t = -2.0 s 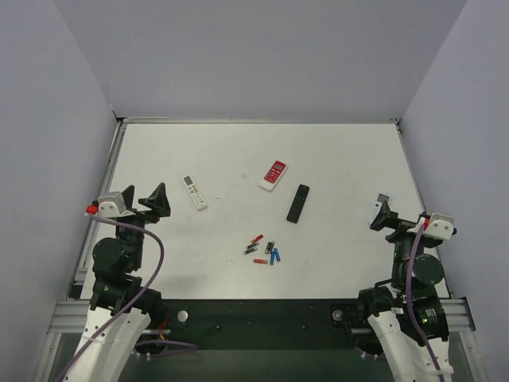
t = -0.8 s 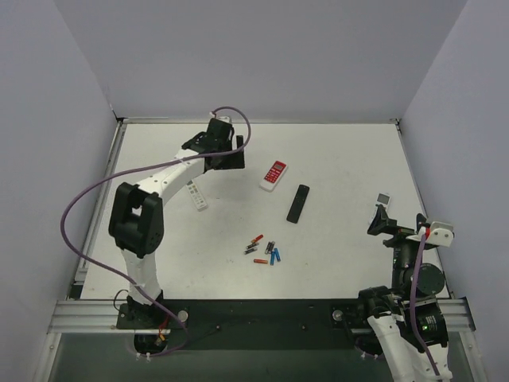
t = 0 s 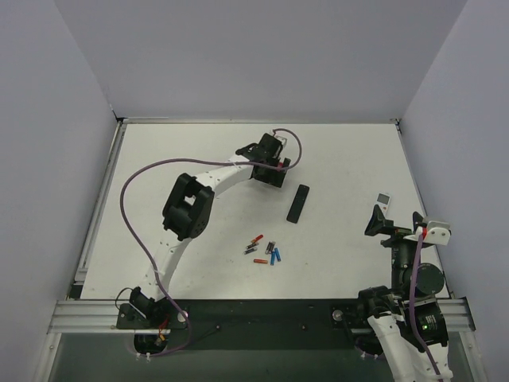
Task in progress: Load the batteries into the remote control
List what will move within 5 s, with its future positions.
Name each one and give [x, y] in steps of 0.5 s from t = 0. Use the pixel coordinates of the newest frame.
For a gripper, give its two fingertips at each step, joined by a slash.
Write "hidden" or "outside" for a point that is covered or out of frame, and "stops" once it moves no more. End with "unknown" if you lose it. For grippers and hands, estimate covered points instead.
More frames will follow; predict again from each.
red and white remote control: [274, 175] [274, 175] [255, 187] [258, 178] [259, 174] [255, 175] [252, 175] [249, 176] [248, 177] [244, 185] [242, 197]
robot's left gripper: [258, 176]/[280, 183] [264, 179]/[279, 185] [246, 194]/[261, 195] [255, 190]/[264, 186] [256, 187]/[261, 186] [254, 187]/[258, 188] [250, 187]/[254, 188] [248, 188]/[252, 187] [248, 190]/[251, 188] [243, 196]/[248, 196] [220, 193]/[236, 191]
robot's right gripper: [376, 205]/[411, 210] [372, 205]/[407, 209] [330, 198]/[358, 196] [285, 192]/[300, 195] [269, 177]/[275, 184] [259, 177]/[261, 185] [257, 178]/[258, 186] [250, 180]/[250, 187] [242, 184]/[242, 188] [240, 191]/[239, 192] [236, 201]/[242, 193]

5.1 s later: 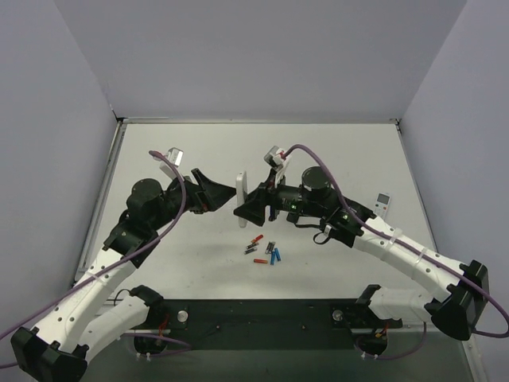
red and white remote control: [242, 199] [244, 206] [243, 208] [243, 208] hidden [233, 212] [226, 210] [223, 204] [222, 202] [226, 201] [225, 195]
white battery cover: hidden hidden hidden hidden hidden hidden [243, 217] [240, 209] [239, 206] [244, 204] [255, 199]
robot's left gripper: [221, 191]/[236, 189] [225, 191]/[240, 191] [229, 195]/[245, 196] [228, 198]/[243, 196] [238, 202]/[242, 200] [227, 206]/[229, 204] [222, 201]/[222, 199] [218, 196]/[218, 193] [216, 195]/[216, 192] [220, 192]/[220, 190] [220, 187]/[221, 185]
robot's right gripper: [235, 209]/[242, 200] [237, 218]/[247, 206] [238, 218]/[247, 207] [240, 220]/[249, 209] [237, 222]/[247, 210] [230, 218]/[253, 202] [248, 211]/[267, 213] [240, 206]/[252, 210] [237, 205]/[241, 207] [246, 203]/[247, 204] [259, 198]/[259, 198]

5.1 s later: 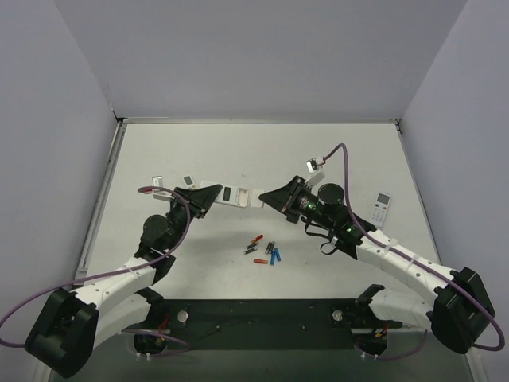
red and white remote control: [225, 194] [211, 199] [207, 215] [210, 219] [211, 221] [211, 222] stops
white battery cover: [256, 198] [280, 189] [269, 204] [266, 208] [266, 208] [266, 208] [266, 208] [266, 208] hidden hidden hidden
robot's left gripper: [218, 186]/[219, 184] [204, 192]/[206, 190] [201, 209]/[202, 207] [204, 212]/[205, 210] [205, 213]/[206, 211] [205, 215]/[206, 213] stops
robot's right gripper: [261, 197]/[261, 197] [286, 186]/[286, 186] [268, 199]/[268, 199] [270, 205]/[273, 208] [268, 216]/[290, 218] [270, 240]/[284, 239] [274, 242]/[283, 241] [269, 239]/[274, 239] [266, 245]/[271, 244] [264, 246]/[268, 245] [261, 247]/[265, 246]

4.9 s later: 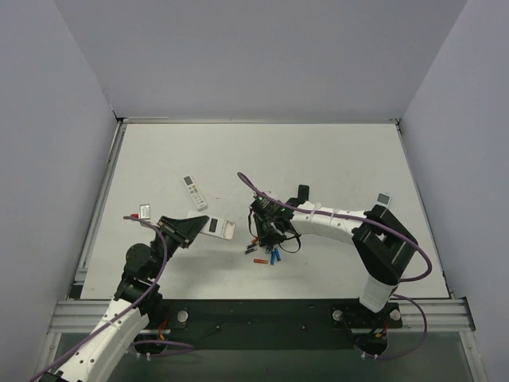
red and white remote control: [212, 225] [212, 225] [211, 225] [211, 225] [211, 225] [211, 225] [211, 225] [213, 224] [213, 219] [212, 212] [212, 211]
robot's left gripper: [206, 217]/[206, 216] [205, 217]/[206, 216] [205, 217]/[206, 216] [205, 217]/[206, 216] [205, 217]/[205, 216] [205, 217]/[206, 216] [205, 217]/[206, 216] [207, 217]/[208, 215] [208, 210]/[209, 208] [206, 204]/[207, 202] [206, 203]/[207, 202]
robot's right gripper: [262, 246]/[265, 246] [260, 246]/[266, 245] [263, 245]/[269, 244] [265, 249]/[269, 248] [262, 250]/[265, 249] [263, 254]/[265, 253] [264, 253]/[265, 253] [266, 247]/[267, 247] [252, 227]/[253, 227] [233, 228]/[233, 228] [229, 223]/[230, 223]

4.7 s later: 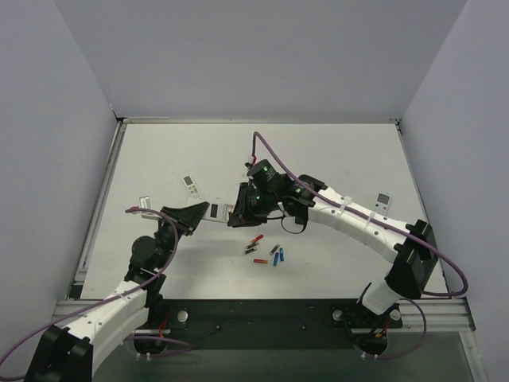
red and white remote control: [212, 211] [212, 211] [213, 212] [213, 214] [214, 214] [214, 215] [213, 213] [214, 213] [221, 217] [228, 221] [231, 224]
black battery: hidden hidden hidden hidden hidden hidden hidden [235, 220] [240, 225] [245, 232] [247, 236]
robot's left gripper: [205, 203]/[206, 202] [205, 202]/[206, 201] [205, 204]/[206, 202] [207, 207]/[208, 205] [208, 208]/[209, 206] [207, 208]/[208, 206] [207, 207]/[208, 205] [208, 205]/[208, 203] [217, 209]/[218, 206] [225, 213]/[227, 211] [229, 215]/[230, 213]
robot's right gripper: [230, 225]/[230, 225] [229, 224]/[230, 224] [230, 223]/[231, 223] [232, 224]/[233, 224] [232, 225]/[233, 225] [232, 225]/[234, 226] [228, 222]/[239, 225] [227, 218]/[252, 218] [243, 228]/[257, 206] [253, 245]/[251, 224] [248, 246]/[246, 234]

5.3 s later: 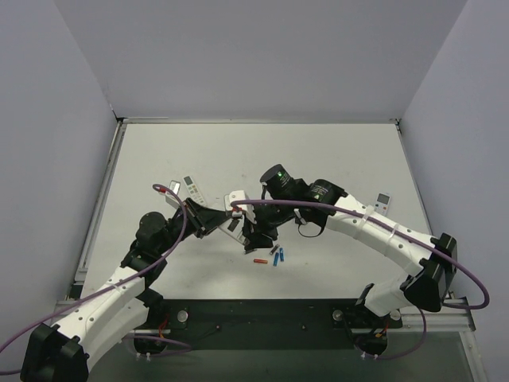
red and white remote control: [231, 224] [231, 224] [230, 224] [229, 224] [228, 224] [225, 225] [221, 229] stops
robot's left gripper: [229, 215]/[231, 213] [229, 214]/[231, 212] [229, 214]/[230, 212] [227, 216]/[229, 213] [225, 216]/[227, 214] [222, 212]/[223, 210] [217, 220]/[219, 219] [216, 221]/[218, 220] [216, 222]/[218, 220] stops
robot's right gripper: [244, 248]/[242, 238] [242, 244]/[242, 239] [241, 241]/[241, 238] [242, 240]/[242, 240] [242, 237]/[242, 237] [243, 237]/[245, 227] [266, 227]/[280, 215] [268, 242]/[281, 232] [267, 253]/[277, 243] [270, 252]/[276, 245] [255, 224]/[262, 216]

